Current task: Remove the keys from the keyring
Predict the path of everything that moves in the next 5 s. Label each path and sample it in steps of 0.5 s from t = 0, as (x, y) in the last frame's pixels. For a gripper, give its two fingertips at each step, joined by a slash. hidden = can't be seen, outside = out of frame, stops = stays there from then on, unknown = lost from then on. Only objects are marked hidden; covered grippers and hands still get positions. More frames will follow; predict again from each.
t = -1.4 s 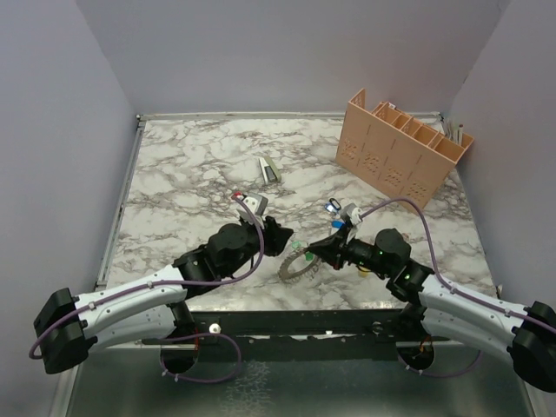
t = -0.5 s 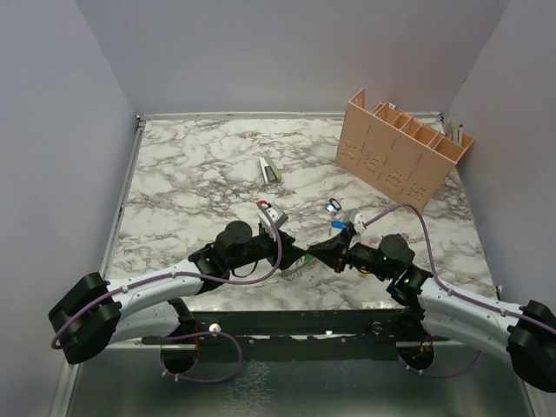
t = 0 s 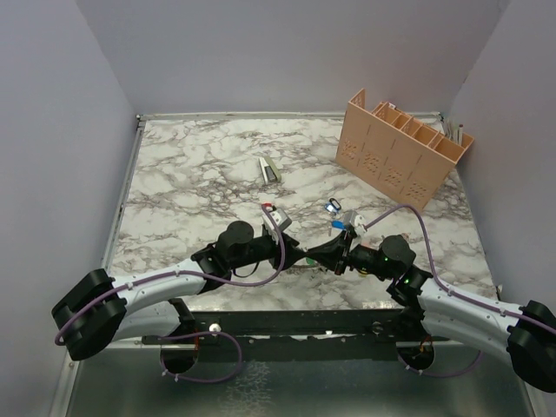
large metal keyring: (306, 262) (305, 265) (305, 268) (304, 271) (302, 273) (299, 275) (300, 276) (306, 274) (311, 273) (306, 266) (292, 255)
green-capped key: (310, 261) (308, 267) (305, 273) (302, 279) hidden hidden hidden hidden hidden hidden hidden
robot's left gripper: (300, 244)/(307, 253) (302, 251)/(307, 261) (300, 255)/(304, 267) (303, 263)/(304, 271) (302, 264)/(303, 265) (297, 253)/(302, 271) (298, 254)/(301, 275) (300, 262)/(301, 272) (302, 270)/(302, 273) (300, 260)/(300, 261) (295, 247)/(295, 247)
robot's right gripper: (306, 252)/(306, 252) (305, 258)/(305, 257) (303, 265)/(303, 264) (302, 270)/(302, 270) (302, 268)/(302, 268) (303, 269)/(303, 269) (300, 266)/(300, 266) (300, 273)/(300, 272) (300, 274)/(299, 273) (304, 270)/(305, 259) (303, 270)/(307, 255)

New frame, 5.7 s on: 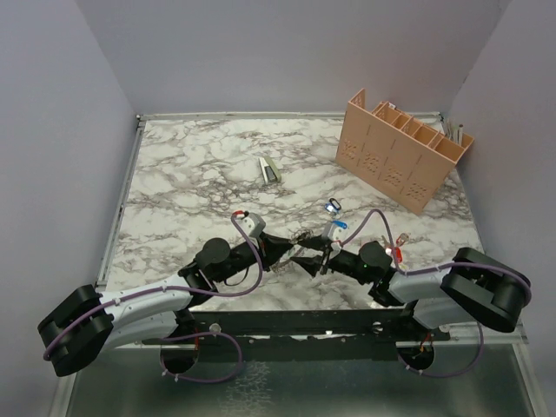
large metal keyring: (290, 251) (289, 248) (289, 247) (290, 248) (291, 249) (293, 249) (297, 252) (301, 254) stops
robot's left gripper: (292, 242)/(293, 242) (291, 240)/(292, 241) (291, 239)/(291, 239) (290, 240)/(290, 240) (290, 241)/(290, 241) (291, 244)/(291, 244) (298, 256)/(298, 256) (300, 252)/(300, 252) (298, 248)/(304, 258) (291, 243)/(301, 260) (289, 242)/(300, 260)
robot's right gripper: (290, 256)/(297, 242) (283, 251)/(290, 237) (283, 246)/(286, 240) (293, 246)/(296, 240) (300, 251)/(303, 245) (300, 256)/(303, 250) (303, 261)/(307, 255) (310, 263)/(313, 258) (311, 262)/(315, 257) (313, 255)/(319, 251) (308, 253)/(314, 251)

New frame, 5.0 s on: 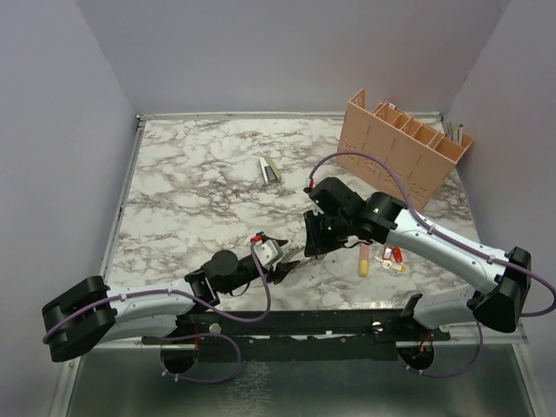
robot's left gripper: (289, 242)/(300, 260) (287, 244)/(295, 256) (296, 243)/(305, 254) (296, 245)/(303, 253) (295, 240)/(303, 248) (296, 238)/(304, 247) (298, 238)/(303, 244) (293, 237)/(302, 248) (295, 239)/(302, 247) (301, 243)/(301, 243) (302, 248)/(302, 248)
robot's right gripper: (308, 253)/(314, 251) (304, 250)/(311, 249) (300, 245)/(307, 246) (295, 247)/(302, 247) (296, 250)/(303, 251) (296, 251)/(302, 251) (294, 250)/(301, 251) (296, 251)/(302, 252) (295, 252)/(302, 253) (296, 253)/(302, 254) (301, 254)/(307, 255)

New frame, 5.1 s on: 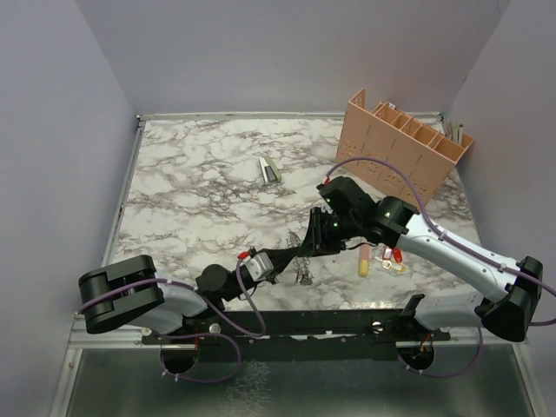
large metal keyring: (301, 257) (299, 258) (297, 260) (296, 261) (297, 262) (298, 264) (298, 266) (298, 267) (297, 267) (298, 268) (300, 270)
robot's left gripper: (302, 248)/(302, 248) (303, 252)/(303, 252) (301, 256)/(301, 256) (298, 259)/(298, 259) (284, 241)/(284, 241) (280, 246)/(283, 250) (282, 252)/(288, 259) (291, 252)/(298, 260) (285, 249)/(295, 259) (298, 246)/(306, 267) (312, 249)/(313, 269)
robot's right gripper: (302, 253)/(308, 254) (304, 259)/(309, 260) (304, 270)/(308, 267) (306, 272)/(308, 267) (306, 273)/(307, 267) (305, 270)/(306, 264) (306, 268)/(308, 263) (306, 267)/(309, 262) (309, 267)/(311, 263) (311, 270)/(314, 265) (314, 274)/(316, 269)

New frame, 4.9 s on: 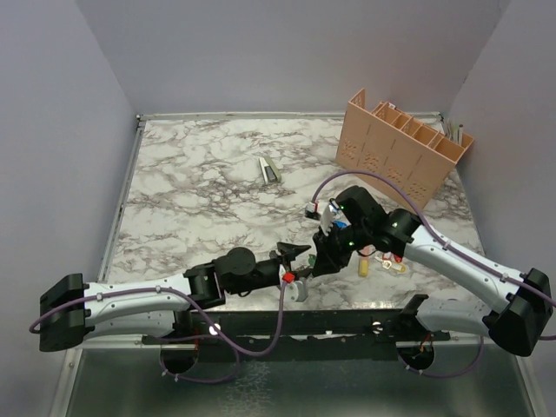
large metal keyring: (300, 270) (301, 270) (301, 270) (302, 270) (301, 271) (300, 270) (298, 268) (298, 268) (296, 266) (291, 264) (285, 260)
green-capped key: (312, 260) (311, 261) (310, 264) (309, 266) (309, 267) hidden (304, 244) (304, 245) (304, 244) (300, 240) (295, 237)
robot's left gripper: (311, 248)/(313, 268) (310, 256)/(309, 275) (313, 254)/(311, 271) (315, 266)/(315, 268) (316, 262)/(315, 264) (310, 252)/(311, 254) (307, 244)/(308, 247) (308, 244)/(309, 246) (305, 241)/(307, 243) (291, 235)/(293, 236) (292, 237)/(293, 239)
robot's right gripper: (313, 273)/(316, 268) (313, 275)/(315, 270) (312, 276)/(314, 271) (313, 278)/(315, 273) (311, 269)/(319, 251) (316, 262)/(324, 246) (308, 259)/(312, 248) (302, 255)/(305, 245) stops

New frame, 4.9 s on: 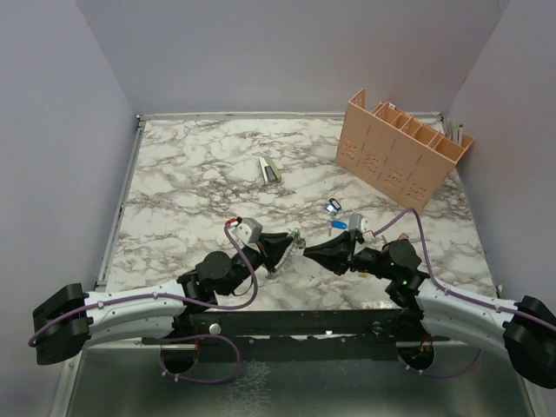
large metal keyring: (286, 258) (284, 265) (286, 268) (287, 268) (291, 271) (293, 271) (292, 264) (296, 265) (299, 265) stops
green-capped key: (295, 235) (298, 244) (299, 247) (300, 245) (297, 245) (296, 247) (287, 257) (291, 258) (296, 258) (297, 261) (298, 266)
robot's left gripper: (290, 235)/(292, 236) (298, 246)/(299, 248) (301, 249)/(302, 251) (297, 245)/(298, 246) (291, 243)/(293, 244) (292, 245)/(294, 245) (282, 239)/(284, 240) (279, 240)/(287, 246) (288, 243)/(295, 252) (288, 242)/(297, 257) (298, 253)/(303, 269)
robot's right gripper: (304, 252)/(304, 249) (297, 258)/(299, 250) (295, 257)/(295, 255) (297, 255)/(297, 254) (297, 252)/(297, 252) (299, 253)/(299, 252) (300, 252)/(300, 252) (302, 251)/(302, 251) (305, 253)/(305, 252) (305, 255)/(305, 254) (303, 262)/(304, 262)

